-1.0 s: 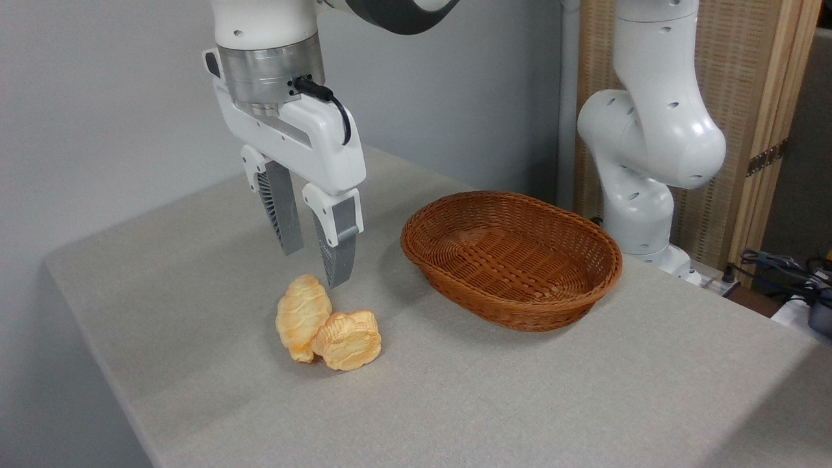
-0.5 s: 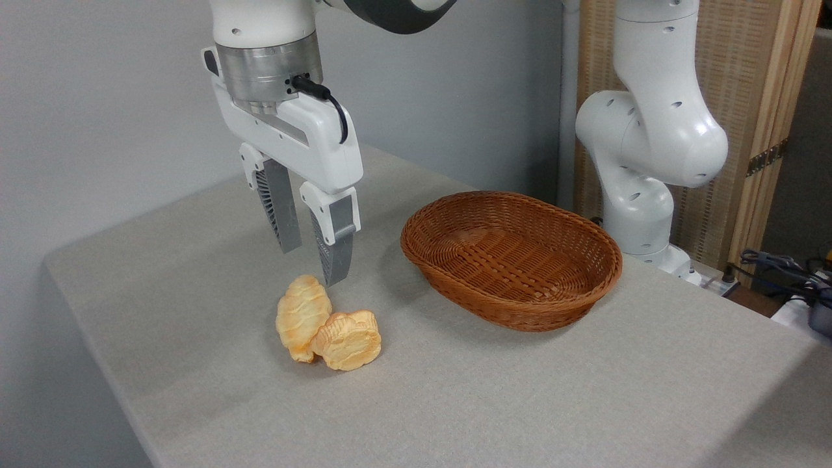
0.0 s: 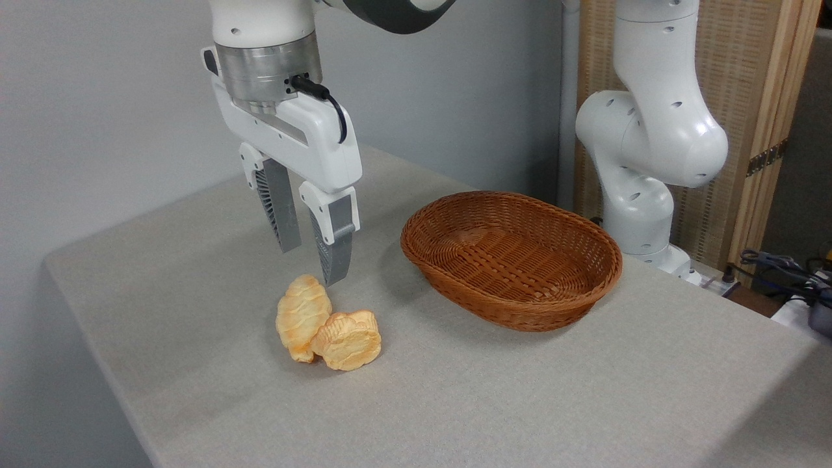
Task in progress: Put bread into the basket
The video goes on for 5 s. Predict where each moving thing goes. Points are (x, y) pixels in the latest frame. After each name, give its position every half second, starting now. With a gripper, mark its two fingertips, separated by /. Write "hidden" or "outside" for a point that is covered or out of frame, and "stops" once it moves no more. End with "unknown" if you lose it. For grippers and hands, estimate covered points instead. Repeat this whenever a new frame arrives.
round bread piece: (347, 341) (347, 341) (347, 341) (347, 341) (347, 341) (347, 341) (344, 336) (350, 298) (408, 225) (449, 225) (473, 238)
robot gripper: (291, 250)/(335, 283) (308, 267)/(349, 302) (325, 285)/(363, 321) (338, 307)/(369, 342) (347, 325)/(372, 358) (348, 327)/(369, 354) (349, 326)/(364, 343) (355, 288)/(369, 304) (411, 215)/(425, 232) (445, 212)/(458, 231) (445, 208)/(462, 239)

